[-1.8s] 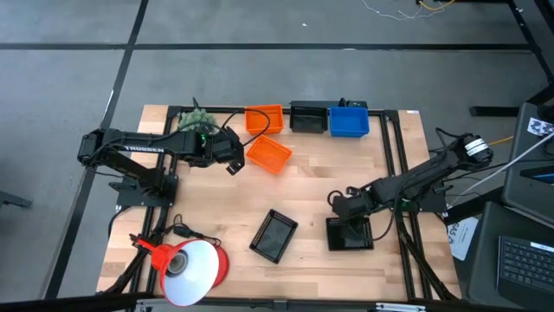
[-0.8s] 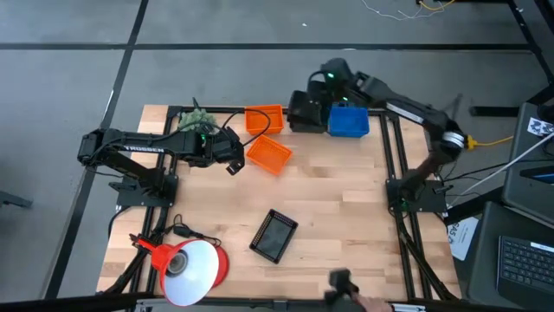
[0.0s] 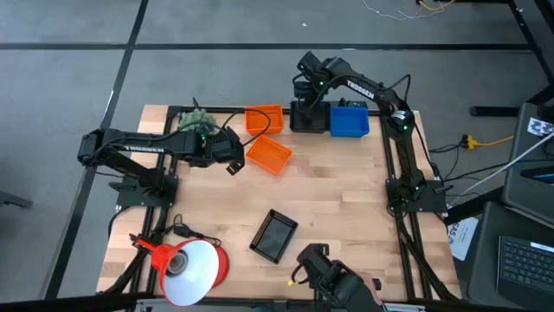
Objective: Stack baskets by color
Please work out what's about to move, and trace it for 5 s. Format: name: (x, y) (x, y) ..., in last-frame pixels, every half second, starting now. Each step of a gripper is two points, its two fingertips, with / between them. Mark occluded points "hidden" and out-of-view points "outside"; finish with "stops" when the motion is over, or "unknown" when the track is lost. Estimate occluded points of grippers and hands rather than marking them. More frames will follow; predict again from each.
black basket: (274, 236) (274, 236) (274, 236) (274, 236) (274, 236) (274, 236) (274, 236) (274, 236) (277, 230) (295, 187) (314, 117)
robot's left gripper: (229, 141)/(233, 145) (229, 141)/(233, 145) (229, 141)/(233, 145) (229, 141)/(233, 145) (224, 142)/(228, 146) (208, 146)/(211, 151) (208, 160)/(211, 165) stops
robot's right gripper: (306, 106)/(306, 106) (305, 104)/(305, 104) (307, 107)/(307, 102) (306, 138)/(306, 134) (303, 205)/(298, 202) (294, 224)/(291, 219) (288, 239)/(284, 233) (288, 249)/(284, 242) (287, 247)/(284, 241) (305, 199)/(305, 199) (313, 130)/(313, 130)

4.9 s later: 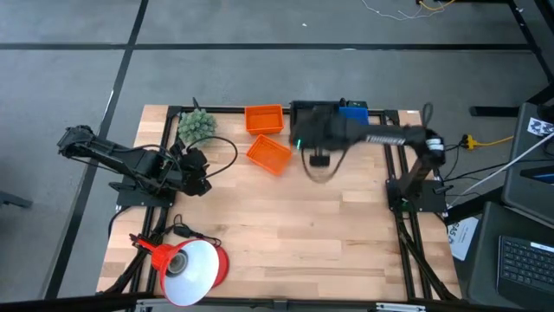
orange basket: (269, 154) (269, 154) (269, 154) (269, 154) (269, 154) (269, 154) (269, 154) (272, 151) (274, 127) (265, 109) (266, 116)
robot's left gripper: (208, 160)/(211, 165) (208, 157)/(211, 161) (208, 154)/(211, 159) (208, 155)/(211, 159) (212, 156)/(215, 161) (253, 155)/(254, 162) (267, 165)/(264, 174) (267, 162)/(264, 170) (275, 137)/(275, 137) (264, 122)/(264, 122) (268, 122)/(268, 124)
robot's right gripper: (316, 135)/(316, 135) (308, 122)/(308, 121) (307, 124)/(307, 123) (308, 126)/(309, 122) (295, 150)/(295, 146) (343, 164)/(345, 161) (353, 174)/(354, 172) (347, 179)/(349, 177) (347, 183)/(349, 181) stops

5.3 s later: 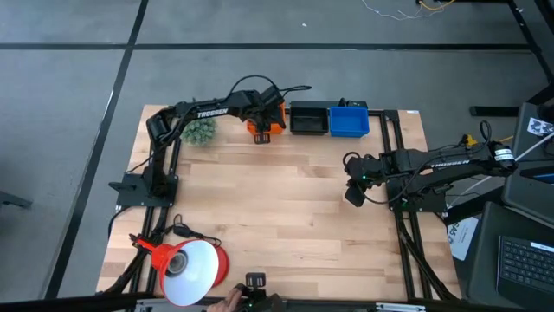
robot's left gripper: (268, 121)/(268, 126) (277, 119)/(278, 125) (256, 151)/(257, 157) (239, 169)/(240, 174) (233, 180)/(233, 185) (227, 177)/(226, 182) stops
robot's right gripper: (347, 186)/(349, 183) (347, 183)/(349, 180) (357, 186)/(358, 184) (364, 190)/(365, 188) (352, 198)/(352, 195) (355, 194)/(355, 190) (358, 195)/(357, 191) (353, 198)/(352, 195) (349, 186)/(349, 182) (350, 199)/(349, 195) (350, 201)/(349, 197)

